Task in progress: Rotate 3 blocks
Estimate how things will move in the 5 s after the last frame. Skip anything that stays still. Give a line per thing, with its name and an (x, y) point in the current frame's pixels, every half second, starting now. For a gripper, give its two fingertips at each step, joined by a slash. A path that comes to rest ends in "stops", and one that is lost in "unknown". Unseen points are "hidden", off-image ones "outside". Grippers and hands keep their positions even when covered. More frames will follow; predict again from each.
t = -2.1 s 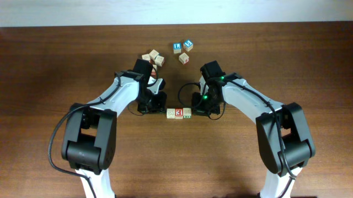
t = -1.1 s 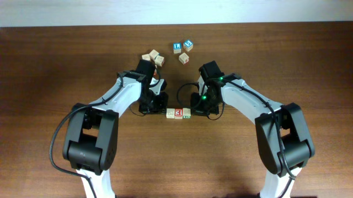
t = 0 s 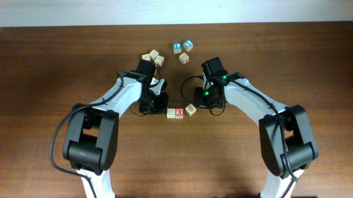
robot's right gripper: (198, 104)/(198, 104) (191, 109)/(191, 109) (189, 106)/(190, 106) (189, 103)/(189, 103) (187, 105)/(187, 105) (187, 106)/(187, 106) (184, 106)/(184, 106) (198, 91)/(198, 91) (195, 115)/(195, 115) (192, 116)/(193, 116) (188, 113)/(188, 113)

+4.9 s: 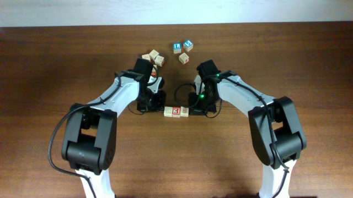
plain-faced wooden block: (168, 112) (166, 111) (164, 112) (163, 112) (162, 112) (161, 112) (160, 113) (164, 117) stops
red 3 wooden block: (176, 112) (174, 112) (172, 112) (171, 111) (170, 111) (169, 111) (166, 112) (164, 115) stops
yellow and green wooden block: (185, 112) (183, 111) (180, 111) (179, 110) (178, 109) (176, 109) (172, 110) (167, 112) stops
robot's left gripper: (165, 109)/(165, 109) (164, 109)/(164, 109) (161, 109)/(161, 109) (161, 110)/(161, 110) (160, 110)/(160, 110) (159, 110)/(159, 110) (157, 109)/(157, 109) (165, 110)/(165, 110) (155, 102)/(155, 102) (135, 97)/(135, 97) (135, 97)/(135, 97)
robot's right gripper: (189, 113)/(189, 113) (187, 112)/(187, 112) (185, 112)/(185, 112) (184, 111)/(184, 111) (182, 110)/(183, 110) (180, 111)/(180, 111) (174, 112)/(174, 112) (164, 112)/(164, 112) (165, 112)/(165, 112) (166, 110)/(166, 110) (165, 104)/(165, 104)

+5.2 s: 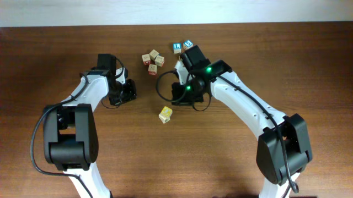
robot's left gripper: (135, 97)/(135, 97) (135, 97)/(135, 97) (135, 97)/(135, 97) (135, 97)/(135, 97) (135, 97)/(135, 97) (135, 97)/(135, 97) (108, 66)/(115, 64) (85, 68)/(115, 60) stops
robot's right gripper: (173, 103)/(173, 103) (177, 107)/(177, 107) (176, 111)/(176, 111) (173, 117)/(174, 117) (170, 117)/(170, 117) (174, 123)/(175, 123) (209, 76)/(213, 76) (244, 73)/(284, 66) (259, 46)/(300, 38) (260, 83)/(297, 73) (246, 119)/(278, 111)

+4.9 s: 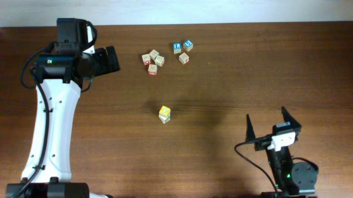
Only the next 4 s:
robot's left gripper: (85, 68)/(114, 60) (85, 68)/(114, 60) (85, 68)/(114, 60) (73, 60)/(108, 59) (79, 114)/(113, 115) (84, 124)/(116, 126) stops
robot's right gripper: (248, 115)/(280, 107) (242, 125)/(271, 118) stops

